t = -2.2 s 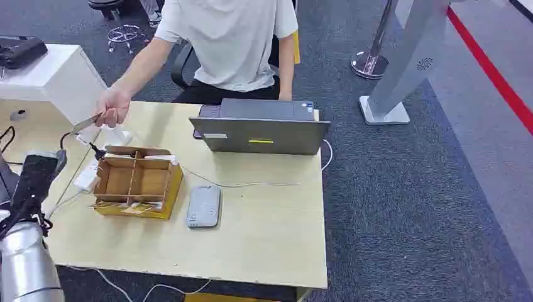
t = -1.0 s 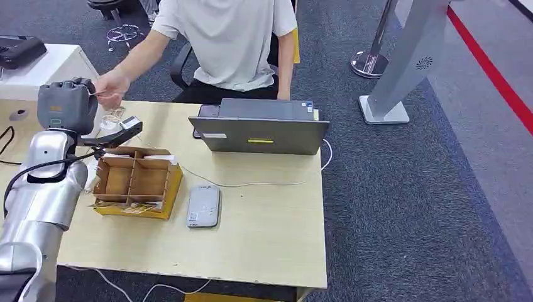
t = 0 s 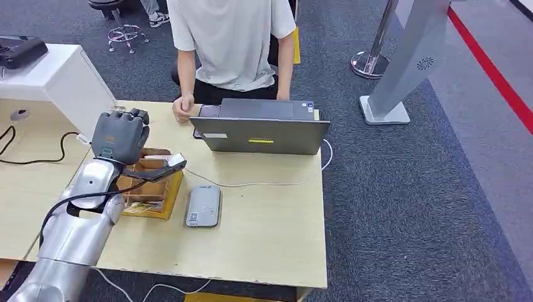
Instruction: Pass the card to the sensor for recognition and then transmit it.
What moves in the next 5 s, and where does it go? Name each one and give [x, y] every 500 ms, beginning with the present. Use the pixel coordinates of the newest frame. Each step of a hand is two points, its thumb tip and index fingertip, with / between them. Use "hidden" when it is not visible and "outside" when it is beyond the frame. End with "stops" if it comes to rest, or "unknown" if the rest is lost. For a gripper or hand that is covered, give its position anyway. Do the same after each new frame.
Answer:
robot hand: [143, 133]/[144, 119] [155, 140]/[156, 127] [171, 159]/[173, 146] [186, 177]/[191, 166] [200, 192]/[205, 182] [211, 204]/[217, 195] [214, 201]/[219, 192] [208, 187]/[212, 177] [191, 171]/[195, 155] [163, 154]/[163, 124] [135, 138]/[132, 93]
human hand: [186, 108]/[187, 116] [184, 107]/[188, 116] [184, 108]/[188, 115] [184, 108]/[189, 115] [185, 108]/[190, 115] [187, 108]/[192, 115] [190, 108]/[195, 115] [176, 113]/[180, 122] [154, 118]/[158, 128] [154, 114]/[157, 124] [155, 110]/[156, 119]

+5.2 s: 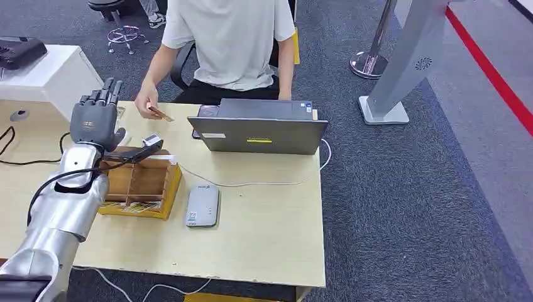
robot hand: [123, 131]/[119, 81] [127, 136]/[123, 88] [164, 184]/[169, 138] [179, 215]/[190, 167] [170, 230]/[181, 181] [157, 234]/[164, 186] [143, 239]/[147, 191] [137, 236]/[139, 187] [134, 229]/[134, 180] [136, 216]/[135, 169] [141, 204]/[140, 182]
human hand: [155, 108]/[156, 118] [160, 112]/[158, 121] [189, 107]/[191, 117] stops

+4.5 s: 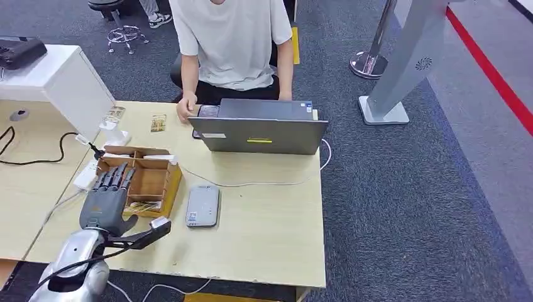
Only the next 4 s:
long gold patterned card: [132, 207] [132, 205] [133, 199] [145, 193] [157, 187] [142, 155] [121, 115] [128, 118] [132, 119]
robot hand: [136, 216]/[135, 169] [141, 204]/[140, 182] [140, 200]/[139, 191] [146, 199]/[146, 189] [153, 198]/[153, 187] [140, 164]/[139, 151] [122, 122]/[120, 107] [109, 144]/[95, 110] [101, 157]/[81, 112]
human hand: [192, 108]/[192, 118] [192, 108]/[192, 118] [191, 108]/[192, 118] [182, 110]/[184, 120] [174, 112]/[176, 121] [151, 109]/[155, 121] [123, 105]/[129, 121] [130, 109]/[123, 117] [133, 111]/[119, 114]

